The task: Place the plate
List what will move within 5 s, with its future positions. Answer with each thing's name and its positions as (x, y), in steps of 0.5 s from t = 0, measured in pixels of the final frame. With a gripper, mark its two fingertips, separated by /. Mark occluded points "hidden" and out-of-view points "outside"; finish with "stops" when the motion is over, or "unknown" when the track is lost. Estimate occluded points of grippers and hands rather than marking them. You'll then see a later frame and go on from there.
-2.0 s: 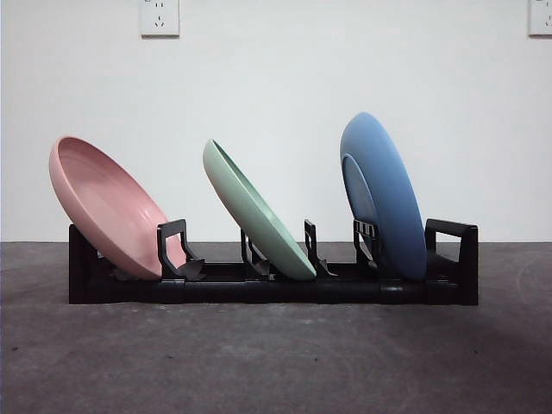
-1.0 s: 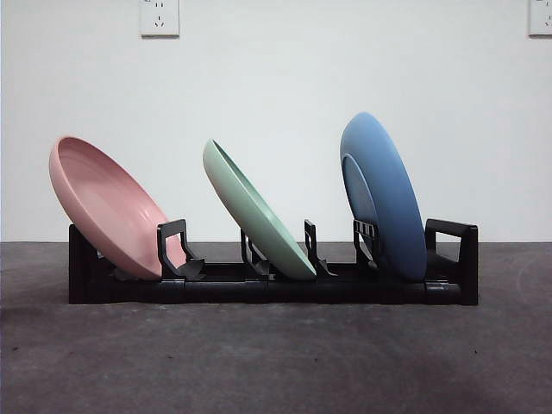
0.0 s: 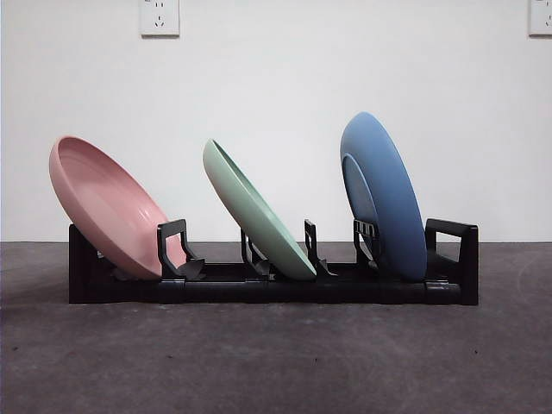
blue plate: (384, 196) (384, 196) (384, 196) (384, 196) (383, 188) (374, 120) (377, 46) (386, 145) (270, 223) (260, 286) (266, 336)
right gripper: outside (453, 0)/(481, 8) (366, 40)/(399, 78) (350, 123)/(388, 144) (347, 124)/(368, 124) (352, 105)/(362, 103) outside (383, 54)/(391, 51) (251, 220)/(259, 212) (258, 307)/(263, 292) (265, 297)/(273, 279)

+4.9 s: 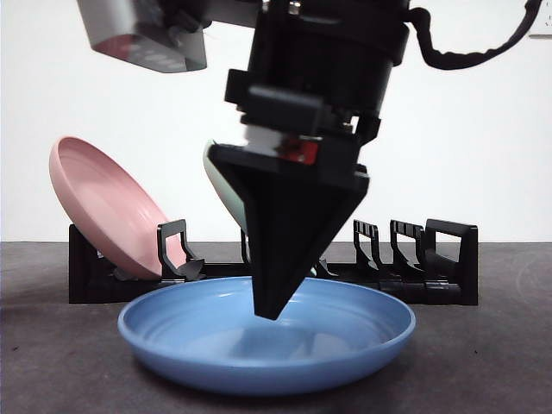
pink plate: (116, 208) (116, 208) (116, 208) (116, 208) (114, 203) (97, 158) (83, 74) (65, 109) (74, 160) (127, 212) (185, 270)
left gripper: outside outside (0, 50)/(38, 32) (28, 103)/(86, 94) (42, 147)/(94, 146) (49, 106)/(56, 109) (28, 26)/(35, 27) outside outside (16, 200)/(27, 191) (60, 243)/(72, 237)
right gripper: (266, 318)/(272, 298) (259, 144)/(281, 145) outside outside outside outside outside outside outside outside outside

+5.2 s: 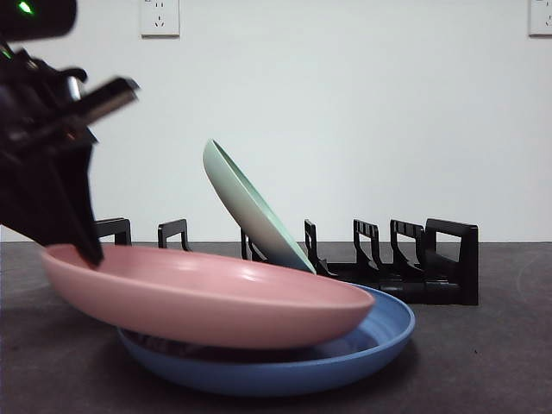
pink plate: (207, 297) (248, 311) (257, 321) stops
green plate: (257, 211) (257, 211) (257, 211) (257, 211) (257, 211) (257, 212) (247, 157) (235, 80) hidden (381, 62) (258, 155)
left gripper: (86, 269)/(98, 264) (121, 311)/(133, 308) (72, 337)/(147, 308) outside outside outside outside outside outside outside outside
right gripper: outside outside outside outside (267, 75)/(298, 101) (197, 133)/(219, 144) (194, 93)/(206, 92) (190, 13)/(200, 12) outside outside (204, 106)/(215, 103)

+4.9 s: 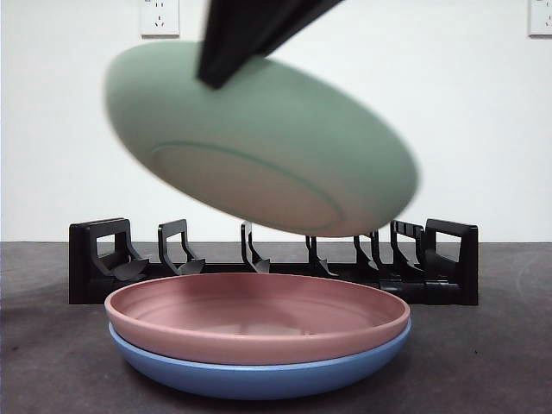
green plate: (261, 139) (247, 216) (245, 276) (253, 301) (257, 304) stops
right gripper: (208, 85)/(219, 83) (189, 187)/(201, 181) (184, 273)/(196, 263) (167, 317)/(202, 289) (287, 236)/(331, 217) (520, 123)/(550, 125) outside outside outside outside outside

